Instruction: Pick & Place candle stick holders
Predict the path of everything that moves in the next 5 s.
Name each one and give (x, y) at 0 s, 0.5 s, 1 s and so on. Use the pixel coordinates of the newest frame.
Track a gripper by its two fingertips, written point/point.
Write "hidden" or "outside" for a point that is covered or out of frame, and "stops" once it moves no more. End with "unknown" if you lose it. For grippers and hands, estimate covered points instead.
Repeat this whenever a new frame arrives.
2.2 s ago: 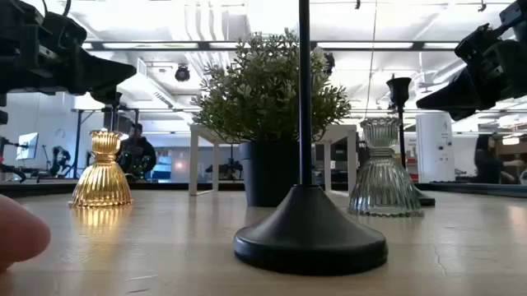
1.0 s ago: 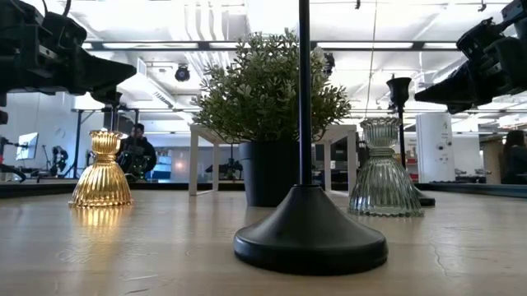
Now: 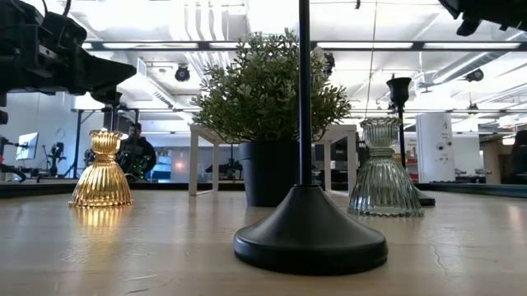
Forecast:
black metal candlestick holder: (310, 137) (310, 137) (310, 137) (310, 137) (310, 137) (310, 137) (310, 137) (310, 137) (308, 104) (307, 63) (306, 21)

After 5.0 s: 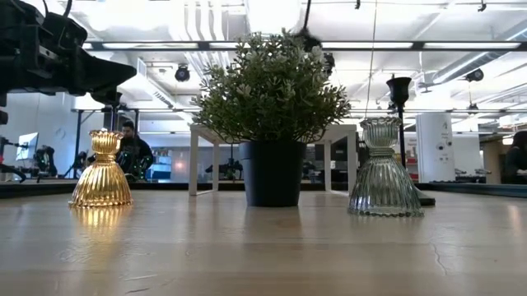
black metal candlestick holder: (306, 21) (304, 44) (306, 63) hidden hidden hidden hidden hidden hidden hidden hidden
robot's right gripper: outside (304, 24)/(304, 24) (305, 49)/(306, 50) (309, 69)/(309, 69) (314, 78)/(314, 78) (314, 75)/(314, 76) (313, 75)/(313, 75) (312, 74)/(314, 75) (309, 71)/(318, 76) (323, 68)/(334, 75) (369, 33)/(376, 43)

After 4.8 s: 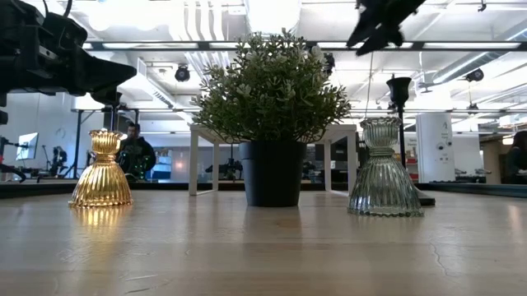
robot's left gripper: (137, 86)/(136, 85) (137, 86)/(136, 85) (137, 86)/(136, 85) (139, 52)/(138, 49) (131, 73)/(131, 71) (127, 101)/(135, 98) (104, 116)/(118, 116) (102, 124)/(117, 127) (100, 121)/(116, 125) (109, 129)/(125, 131) (124, 129)/(125, 129)
robot's right gripper: (349, 46)/(357, 54) (392, 17)/(396, 31) (415, 19)/(413, 32) (438, 28)/(438, 28) (443, 34)/(443, 35) (440, 34)/(440, 35) (440, 35)/(440, 35) (435, 28)/(435, 29) (433, 25)/(433, 26) (429, 19)/(428, 20) (429, 19)/(429, 20)

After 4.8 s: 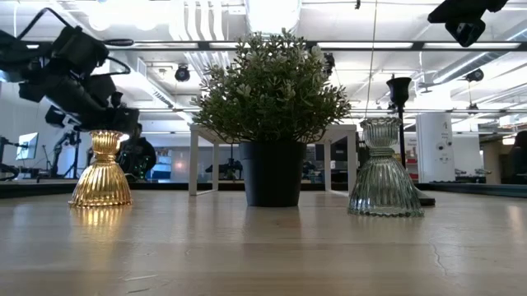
black metal candlestick holder: (114, 141) (115, 141) (116, 141) (118, 141) (119, 141) (119, 141) (119, 141) (125, 134) (141, 102) (156, 56) (185, 49)
robot's left gripper: (114, 132)/(123, 133) (133, 122)/(133, 122) (148, 120)/(148, 120) (112, 122)/(116, 122) (115, 122)/(130, 123) (123, 134)/(138, 136) (127, 133)/(131, 134) (134, 127)/(135, 127) (150, 91)/(151, 91) (161, 41)/(162, 40) (196, 35)/(197, 35)

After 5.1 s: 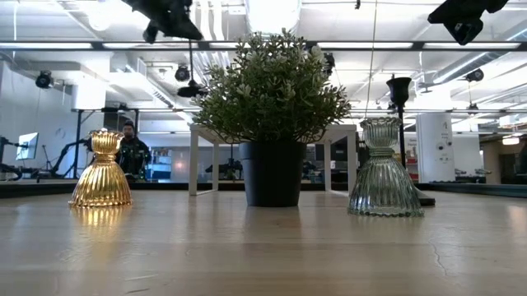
black metal candlestick holder: (191, 50) (217, 64) (231, 82) (235, 85) stops
robot's left gripper: (202, 39)/(202, 39) (228, 53)/(229, 53) (242, 79)/(242, 79) (245, 86)/(245, 86) (238, 94)/(240, 93) (234, 92)/(242, 90) (200, 61)/(209, 57) (181, 3)/outside outside (117, 31)/(111, 7) (92, 68)/(87, 52)

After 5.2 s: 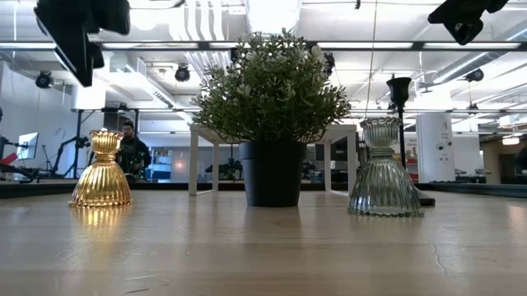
black metal candlestick holder: hidden hidden hidden hidden hidden hidden hidden hidden (44, 39) (102, 49) (159, 59)
robot's left gripper: (88, 87)/(83, 73) (31, 96)/(15, 81) outside outside outside outside outside outside outside outside (207, 12)/(207, 11)

